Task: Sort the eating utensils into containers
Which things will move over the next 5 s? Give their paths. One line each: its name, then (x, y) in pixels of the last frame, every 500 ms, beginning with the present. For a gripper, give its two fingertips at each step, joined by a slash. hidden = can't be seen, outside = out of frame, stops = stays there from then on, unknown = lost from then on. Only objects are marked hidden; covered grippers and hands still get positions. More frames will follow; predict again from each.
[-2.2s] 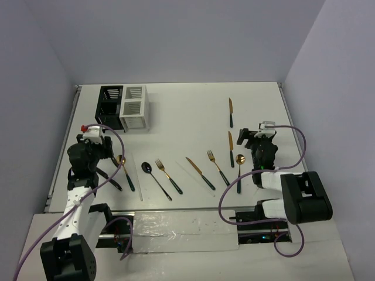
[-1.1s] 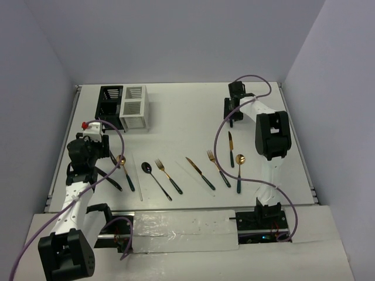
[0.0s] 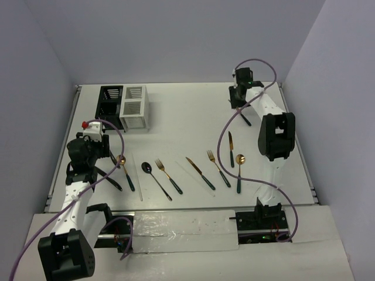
gold knife with dark green handle: (240, 112) (240, 112) (239, 113) (234, 99) (186, 100) (138, 106) (127, 108) (119, 102) (110, 83) (107, 82) (108, 91)
robot's left gripper: (93, 140)/(107, 142) (93, 141)/(108, 142) (93, 141)/(108, 142) (92, 134)/(106, 136) (108, 113)/(122, 121) (123, 113)/(134, 120) (125, 110)/(132, 115) (127, 110)/(127, 110) (111, 72)/(111, 72) (111, 77)/(111, 77) (108, 89)/(111, 89)
robot's right gripper: (235, 109)/(243, 108) (241, 121)/(252, 119) (246, 123)/(246, 123) (240, 119)/(242, 118) (188, 109)/(189, 108) (141, 125)/(142, 124) (129, 126)/(130, 125) (127, 125)/(129, 123) (142, 128)/(154, 120) (165, 146)/(177, 138) (177, 147)/(192, 141)

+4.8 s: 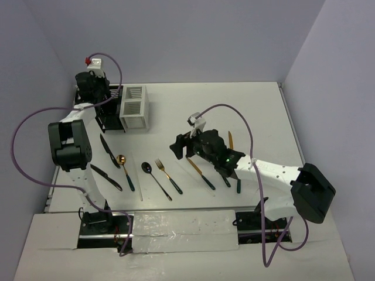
gold knife with dark green handle: (200, 173) (200, 173) (200, 173) (200, 173) (201, 172) (202, 168) (185, 128) (154, 120) (151, 114) (152, 112) (148, 116)
robot's left gripper: (108, 81)/(108, 81) (108, 90)/(113, 90) (87, 77)/(102, 76) (96, 104)/(111, 106) (98, 108)/(113, 111) (99, 108)/(114, 112) (118, 116)/(129, 123) (144, 121)/(152, 132) (147, 121)/(153, 127) (146, 121)/(153, 124) (141, 109)/(148, 112)
robot's right gripper: (170, 146)/(184, 139) (193, 152)/(205, 149) (199, 175)/(208, 172) (202, 182)/(211, 180) (205, 179)/(207, 178) (205, 174)/(206, 173) (186, 138)/(188, 138) (154, 131)/(156, 130) (151, 126)/(153, 125) (151, 124)/(153, 123) (146, 132)/(147, 131)

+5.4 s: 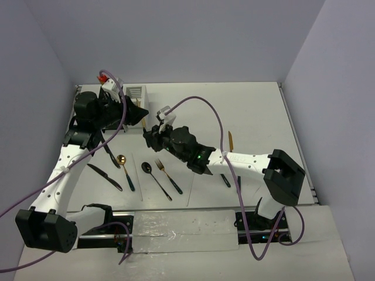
gold knife with dark green handle: (143, 123) (142, 117) (141, 115) (130, 103) (106, 79) (104, 82) (106, 92) stops
gold knife with dark green handle: (231, 149) (231, 149) (231, 149) (231, 149) (231, 149) hidden (231, 149) (231, 149) (231, 149) (230, 149) (219, 129)
robot's left gripper: (141, 108)/(148, 111) (144, 113)/(152, 117) (150, 117)/(150, 117) (145, 112)/(145, 112) (109, 74)/(110, 74) (108, 72)/(109, 72) (107, 81)/(112, 81) (97, 82)/(111, 81) (93, 84)/(109, 85) (97, 93)/(112, 96) (97, 93)/(113, 97)
robot's right gripper: (144, 134)/(146, 133) (143, 127)/(145, 126) (143, 126)/(144, 125) (139, 126)/(155, 119) (161, 130)/(177, 123) (179, 134)/(196, 128) (211, 134)/(231, 134) (222, 149)/(232, 148) (224, 158)/(233, 157) (226, 159)/(232, 159) (228, 157)/(228, 157)

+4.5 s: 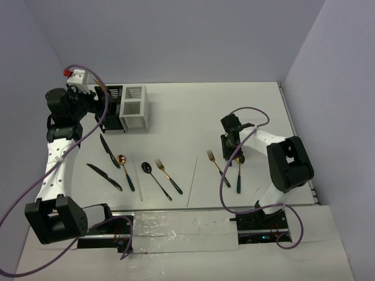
gold knife with dark green handle: (230, 149) (217, 127) (197, 109) (149, 108) (141, 106) (131, 102) (112, 84) (105, 86) (107, 92) stops
robot's left gripper: (96, 93)/(112, 96) (98, 94)/(113, 97) (128, 107)/(138, 114) (143, 112)/(152, 120) (146, 112)/(148, 113) (136, 101)/(137, 101) (105, 67)/(106, 67) (109, 83)/(110, 83) (107, 89)/(115, 89) (93, 77)/(107, 76) (100, 107)/(114, 109)
robot's right gripper: (226, 159)/(232, 159) (228, 155)/(228, 155) (195, 121)/(197, 121) (150, 122)/(151, 122) (142, 125)/(143, 125) (138, 127)/(154, 119) (160, 137)/(176, 129) (171, 140)/(187, 132) (198, 150)/(214, 146) (211, 173)/(228, 171) (212, 176)/(227, 174)

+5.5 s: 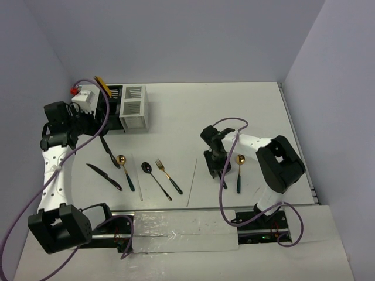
gold fork with dark green handle: (217, 169) (216, 164) (203, 141) (160, 90) (142, 77) (142, 86) (139, 92) stops
robot's left gripper: (98, 121)/(112, 124) (91, 127)/(105, 129) (89, 135)/(104, 137) (82, 135)/(98, 135) (81, 136)/(97, 136) (83, 136)/(98, 136) (83, 136)/(98, 136) stops
robot's right gripper: (214, 177)/(223, 175) (220, 176)/(220, 176) (212, 150)/(213, 150) (159, 98)/(160, 98) (132, 78)/(133, 78) (140, 87)/(141, 87) (137, 91)/(144, 90) (141, 97)/(153, 93) (163, 166)/(173, 159) (171, 189)/(179, 181) (172, 183)/(172, 182)

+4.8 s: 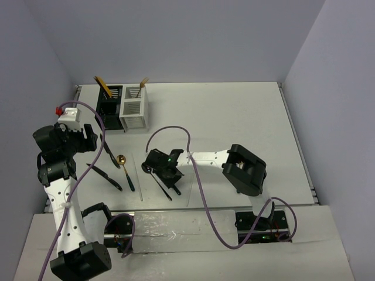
gold fork with dark green handle: (167, 177) (166, 168) (147, 92) (143, 63) (145, 75) (144, 81) (143, 86) (139, 93) stops
robot's right gripper: (170, 185)/(174, 182) (171, 173)/(171, 173) (149, 77)/(150, 77) (138, 76)/(139, 76) (141, 81)/(141, 81) (139, 87)/(140, 87) (138, 89)/(142, 90) (138, 99)/(147, 99) (182, 125)/(196, 123) (230, 175)/(245, 177) (232, 184)/(244, 185)

